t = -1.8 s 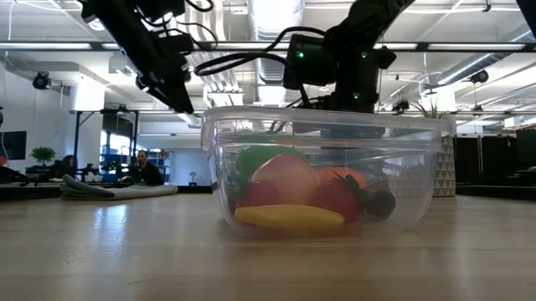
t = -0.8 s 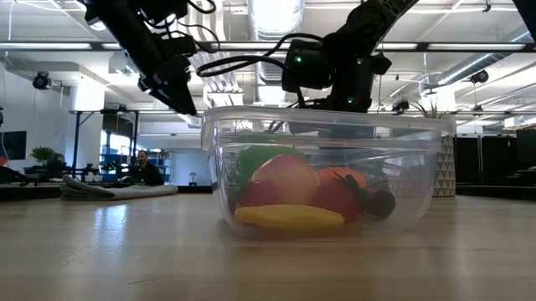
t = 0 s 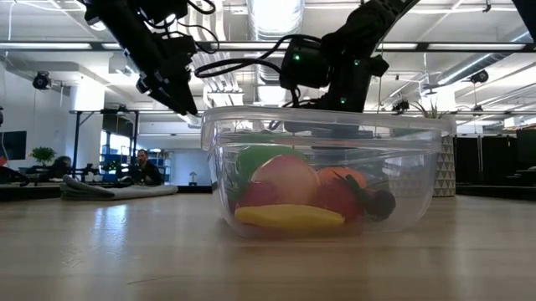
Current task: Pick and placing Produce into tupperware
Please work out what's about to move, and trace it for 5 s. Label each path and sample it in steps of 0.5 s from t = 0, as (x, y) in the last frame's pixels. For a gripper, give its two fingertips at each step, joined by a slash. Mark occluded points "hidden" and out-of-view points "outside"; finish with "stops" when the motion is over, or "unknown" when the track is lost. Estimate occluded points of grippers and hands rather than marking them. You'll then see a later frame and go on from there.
red strawberry with green leaves: hidden hidden hidden hidden hidden hidden hidden (368, 134) (392, 188) (392, 193) (392, 193)
robot's left gripper: (186, 113)/(196, 112) (186, 113)/(195, 112) (186, 113)/(195, 112) (186, 113)/(195, 112) (186, 113)/(195, 112) (186, 113)/(195, 112) (186, 113)/(195, 112) (186, 113)/(195, 112) (186, 113)/(195, 112) (188, 113)/(198, 113) (208, 124)/(220, 124)
robot's right gripper: (320, 196)/(322, 196) (307, 187)/(316, 188) (308, 200)/(318, 201) (308, 201)/(315, 200) (316, 201)/(321, 200) (315, 194)/(320, 193) (314, 100)/(316, 113) (361, 123)/(356, 135) (338, 90)/(342, 103) (327, 90)/(336, 100) (338, 96)/(347, 104)

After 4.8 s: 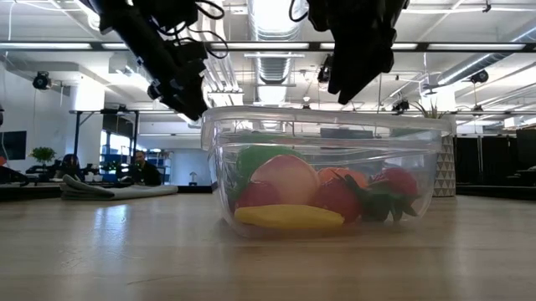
small dark red cherry: hidden hidden hidden hidden hidden hidden hidden hidden hidden (335, 112) (351, 142)
robot's left gripper: (197, 118)/(208, 117) (234, 138)/(249, 133) (202, 83)/(208, 72) (158, 74)/(161, 59) (159, 84)/(161, 72) (167, 86)/(170, 74) (167, 89)/(171, 78) (167, 89)/(171, 77) (179, 73)/(183, 59) (187, 100)/(192, 87) (187, 124)/(191, 113)
robot's right gripper: (333, 93)/(341, 102) (347, 100)/(356, 107) (333, 126)/(348, 134) (321, 163)/(343, 171) (303, 190)/(329, 194) (306, 200)/(330, 203) (306, 200)/(322, 202) (308, 200)/(315, 201) (323, 143)/(329, 144) (324, 100)/(330, 107) (330, 104)/(344, 115)

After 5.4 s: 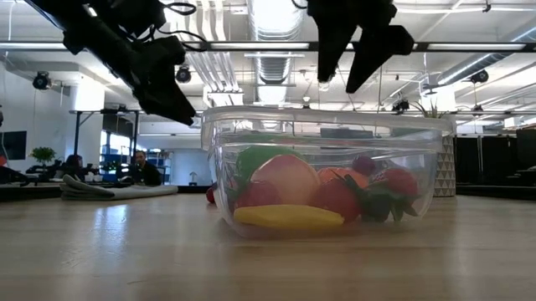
small dark red cherry: (215, 195) (215, 195) (215, 195) (215, 195) hidden hidden hidden (229, 76) (261, 83) hidden hidden
robot's left gripper: (192, 122)/(194, 115) (201, 159)/(194, 162) (213, 182)/(202, 186) (218, 193)/(208, 199) (217, 199)/(211, 203) (218, 200)/(215, 202) (209, 153)/(207, 153) (238, 54)/(233, 46) (268, 120)/(262, 98) (225, 107)/(218, 102) (215, 134)/(213, 132)
robot's right gripper: (324, 80)/(349, 93) (335, 81)/(359, 88) (340, 90)/(364, 96) (345, 97)/(370, 102) (345, 97)/(370, 102) (345, 97)/(369, 102) (346, 97)/(370, 102) (353, 91)/(375, 97) (389, 79)/(415, 85) (388, 79)/(412, 84) (374, 82)/(400, 87)

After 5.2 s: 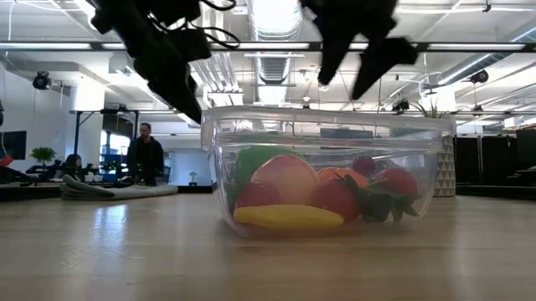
large round red fruit: hidden hidden hidden hidden hidden hidden hidden hidden (331, 92) (345, 131) (354, 156)
robot's left gripper: (206, 123)/(203, 120) (173, 111)/(167, 106) (163, 140)/(158, 140) (169, 140)/(165, 140) (170, 140)/(166, 140) (170, 140)/(166, 140) (170, 140)/(166, 140) (171, 137)/(167, 137) (177, 133)/(173, 131) (208, 127)/(200, 124) (235, 168)/(226, 173)
robot's right gripper: (330, 85)/(357, 98) (287, 131)/(300, 138) (273, 136)/(283, 144) (272, 156)/(286, 164) (272, 173)/(286, 180) (269, 182)/(284, 187) (275, 178)/(289, 183) (288, 121)/(302, 135) (321, 69)/(330, 100) (318, 62)/(344, 108) (342, 59)/(374, 103)

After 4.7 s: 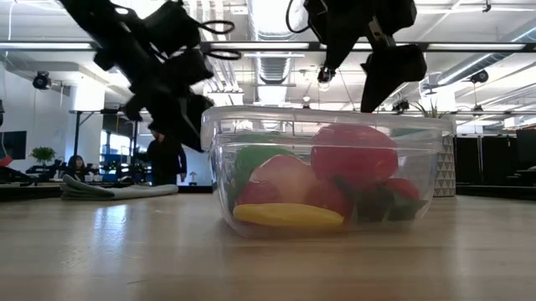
red strawberry with green leaves: hidden hidden hidden hidden hidden hidden hidden hidden (234, 97) (242, 132) (247, 153)
robot's left gripper: (216, 146)/(205, 149) (242, 170)/(235, 175) (242, 181)/(235, 183) (247, 187)/(241, 190) (252, 188)/(246, 190) (249, 190)/(243, 193) (252, 173)/(246, 173) (246, 83)/(237, 64) (248, 114)/(235, 92) (240, 120)/(230, 89) (175, 94)/(167, 78)
robot's right gripper: (335, 70)/(365, 112) (342, 59)/(375, 102) (341, 63)/(373, 103) (345, 70)/(377, 107) (347, 76)/(378, 111) (349, 78)/(380, 113) (349, 78)/(380, 113) (359, 84)/(383, 113) (372, 30)/(399, 67) (381, 11)/(408, 56) (318, 82)/(347, 106)

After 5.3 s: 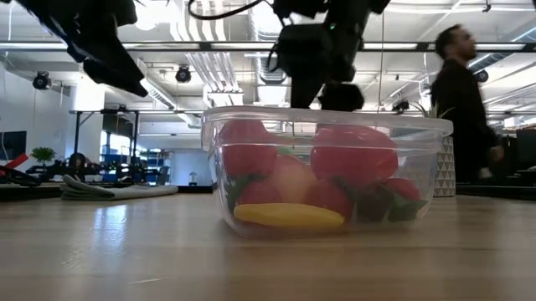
robot's left gripper: (148, 92)/(145, 77) (136, 93)/(137, 82) (132, 104)/(132, 98) (133, 106)/(133, 99) (133, 106)/(134, 99) (136, 104)/(137, 96) (144, 100)/(146, 91) (144, 114)/(143, 101) (155, 40)/(147, 10) outside (131, 16)/outside
robot's right gripper: (298, 119)/(321, 137) (265, 172)/(284, 181) (253, 181)/(270, 188) (257, 202)/(274, 205) (262, 204)/(273, 204) (267, 193)/(275, 193) (295, 90)/(302, 101) (323, 108)/(335, 124) (302, 10)/(318, 37) outside outside

